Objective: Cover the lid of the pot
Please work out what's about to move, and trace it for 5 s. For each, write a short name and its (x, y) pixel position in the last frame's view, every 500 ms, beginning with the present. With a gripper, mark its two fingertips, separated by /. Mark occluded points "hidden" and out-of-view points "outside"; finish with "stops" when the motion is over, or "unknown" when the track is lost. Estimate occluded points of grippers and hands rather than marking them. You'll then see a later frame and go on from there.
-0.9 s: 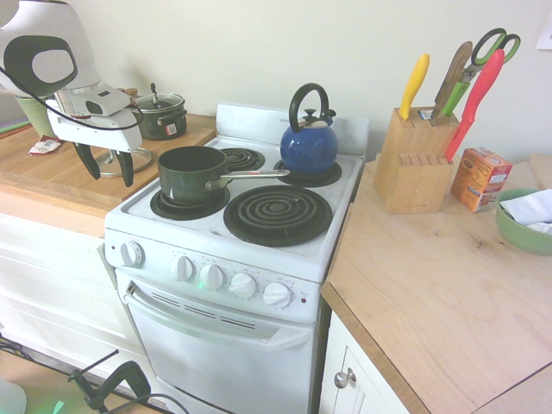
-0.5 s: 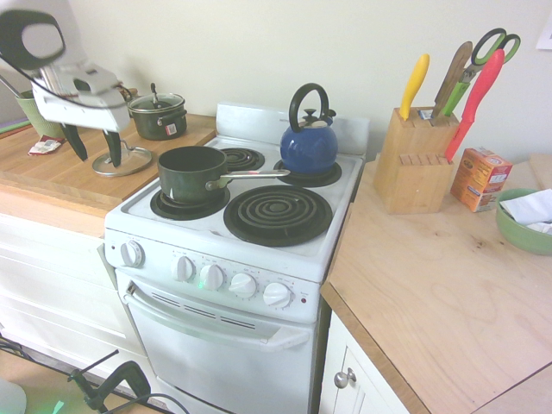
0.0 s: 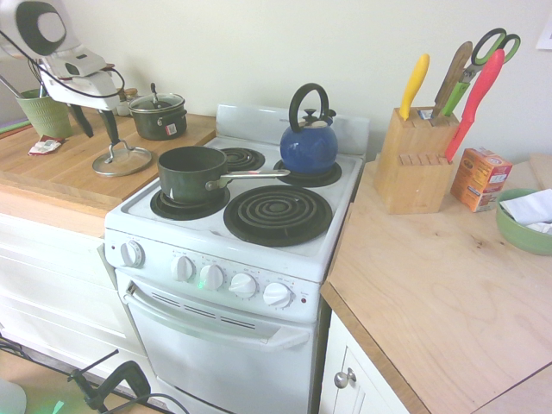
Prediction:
glass pot lid: (122, 160) (122, 160) (122, 160) (122, 160) (123, 153) (126, 140) (141, 135) (173, 141) (198, 146) (204, 151) (201, 153)
gripper: (112, 140)/(89, 135) (130, 144)/(110, 140) (130, 148)/(110, 145) (123, 151)/(111, 149) (124, 150)/(121, 149) (126, 147)/(126, 147) (132, 106)/(132, 106) (171, 95)/(171, 95) (201, 135)/(201, 135) (206, 136)/(206, 136) (200, 138)/(200, 138)

